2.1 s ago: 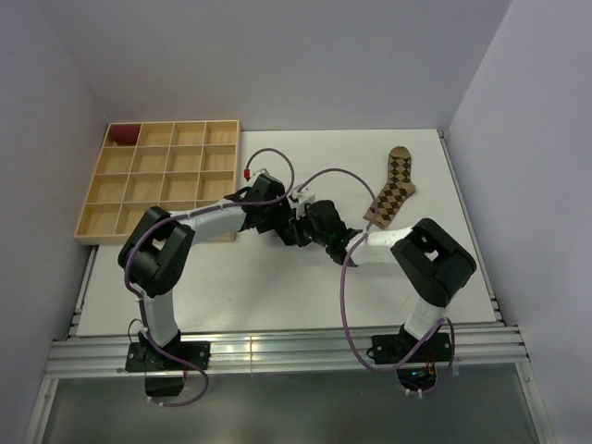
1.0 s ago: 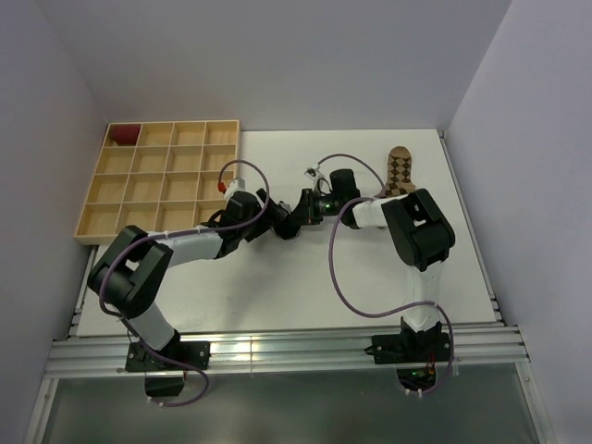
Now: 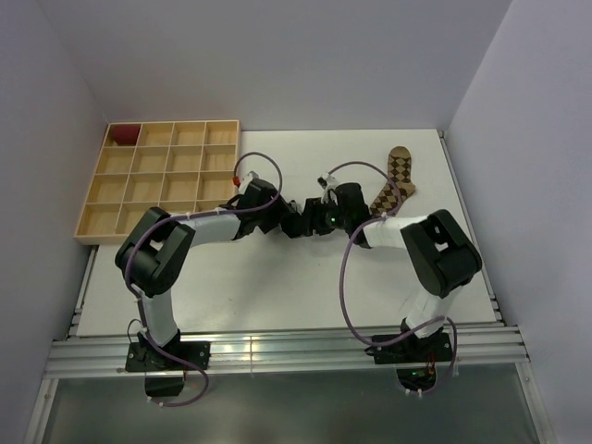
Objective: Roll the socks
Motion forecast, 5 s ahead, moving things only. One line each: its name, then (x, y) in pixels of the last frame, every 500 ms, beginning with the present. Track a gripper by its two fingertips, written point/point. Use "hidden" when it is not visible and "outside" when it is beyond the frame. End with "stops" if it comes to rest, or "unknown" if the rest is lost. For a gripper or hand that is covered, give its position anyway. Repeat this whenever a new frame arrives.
robot's right gripper: (293, 228)/(306, 226) (286, 235)/(304, 224) (286, 233)/(306, 222) (284, 231)/(305, 219) (293, 228)/(293, 228) (296, 234)/(296, 234) (293, 234)/(297, 233) (292, 225)/(308, 218) (281, 230)/(297, 221) (281, 227)/(292, 219) (280, 226)/(291, 220)

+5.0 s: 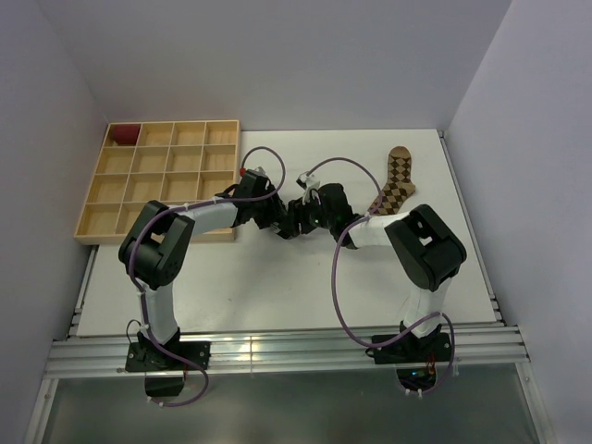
black sock: (285, 226) (285, 226) (279, 228) (293, 232) stops
robot's left gripper: (279, 223)/(290, 218) (279, 223)/(289, 218) (271, 225)/(283, 220) (280, 225)/(292, 222) (298, 231)/(310, 229) (294, 233)/(305, 230) stops
robot's right gripper: (280, 226)/(291, 220) (280, 227)/(292, 220) (300, 222)/(319, 216) (306, 231)/(325, 225) (303, 236)/(322, 229) (292, 245)/(311, 238) (288, 235)/(305, 228) (289, 236)/(306, 231) stops

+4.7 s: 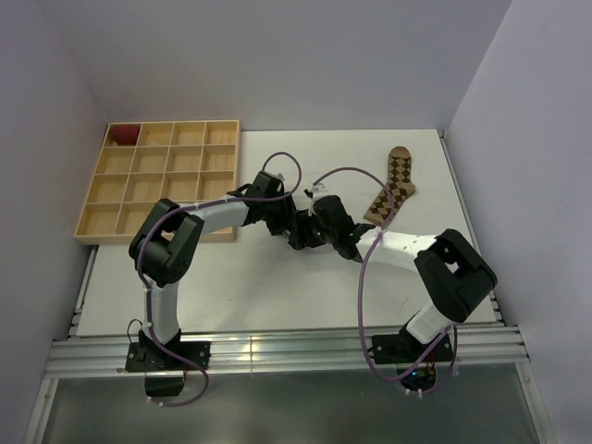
black sock: (295, 236) (295, 236) (292, 233) (290, 232) (289, 231) (289, 231) (289, 230) (290, 230) (276, 220) (214, 196) (143, 195)
robot's left gripper: (292, 233)/(303, 228) (292, 233)/(303, 228) (285, 231)/(303, 222) (271, 226)/(291, 214) (266, 221)/(286, 208) (270, 234)/(290, 221) (273, 231)/(292, 219) (286, 224)/(293, 219) (276, 224)/(285, 219) (201, 181)/(209, 173) (121, 195)/(128, 185)
robot's right gripper: (289, 239)/(307, 234) (294, 238)/(302, 236) (297, 234)/(298, 234) (293, 233)/(294, 233) (292, 233)/(294, 233) (291, 233)/(293, 233) (290, 233)/(292, 233) (292, 231)/(301, 230) (307, 220)/(327, 217) (327, 219)/(350, 215) (321, 228)/(342, 221)

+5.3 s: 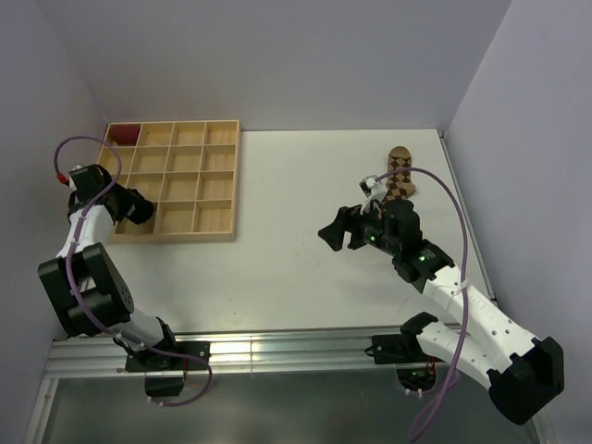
black sock: (141, 210) (145, 211) (144, 214) (142, 218) (142, 222) stops
robot's left gripper: (128, 208)/(135, 198) (135, 209)/(141, 200) (134, 213)/(139, 203) (129, 222)/(135, 213) (131, 225)/(137, 216) (137, 226)/(144, 217) (137, 227)/(144, 217) (132, 234)/(146, 215) (128, 235)/(146, 211) (118, 228)/(138, 203) (135, 210)/(159, 188)
robot's right gripper: (320, 231)/(340, 224) (319, 234)/(339, 226) (319, 234)/(339, 227) (319, 235)/(339, 227) (319, 235)/(339, 227) (320, 234)/(339, 226) (319, 235)/(339, 227) (319, 234)/(339, 226) (319, 235)/(339, 227) (320, 235)/(340, 227) (330, 216)/(355, 218)

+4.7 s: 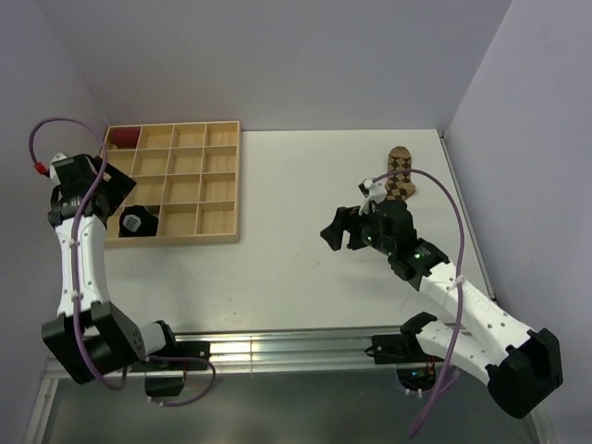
brown argyle sock: (393, 189) (393, 189) (389, 191) (363, 204) (331, 221) (331, 221) (331, 221) (331, 221) (331, 221) (329, 221) (324, 222)
robot's left gripper: (109, 212)/(130, 185) (182, 217)/(207, 204) (210, 225)/(236, 218) (207, 227)/(234, 220) (209, 228)/(236, 220) (221, 231)/(247, 220) (227, 233)/(252, 221) (231, 235)/(256, 224) (231, 234)/(256, 223) (231, 235)/(256, 224) (235, 240)/(260, 228)
robot's right gripper: (322, 232)/(345, 227) (343, 210)/(367, 216) (356, 200)/(378, 209) (296, 225)/(317, 231) (292, 225)/(310, 223) (297, 252)/(312, 243) (299, 261)/(310, 253) (297, 259)/(308, 251) (293, 256)/(304, 247) (295, 256)/(299, 252) (293, 253)/(293, 253)

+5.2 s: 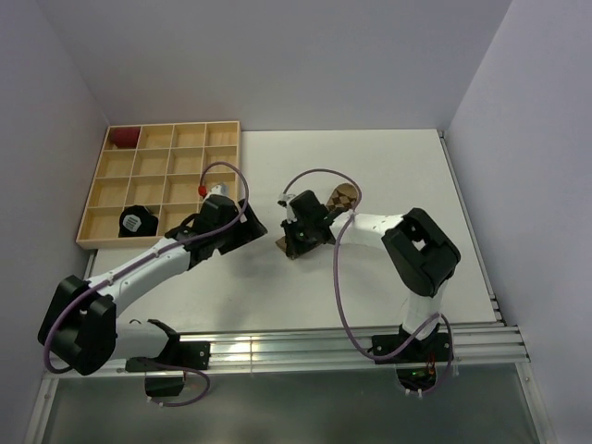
robot's left gripper: (241, 242)/(265, 230) (252, 249)/(271, 238) (263, 258)/(273, 253) (272, 253)/(281, 248) (276, 251)/(285, 247) (278, 250)/(285, 247) (282, 247)/(285, 245) (285, 245)/(289, 243) stops
robot's right gripper: (288, 254)/(288, 254) (290, 258)/(290, 258) (290, 258)/(290, 258) (290, 258)/(290, 258) (289, 258)/(289, 258) (289, 258)/(289, 258) (289, 258)/(289, 258) (289, 258)/(289, 258) (289, 258)/(290, 259) (298, 259)/(303, 260) (290, 248)/(301, 242)

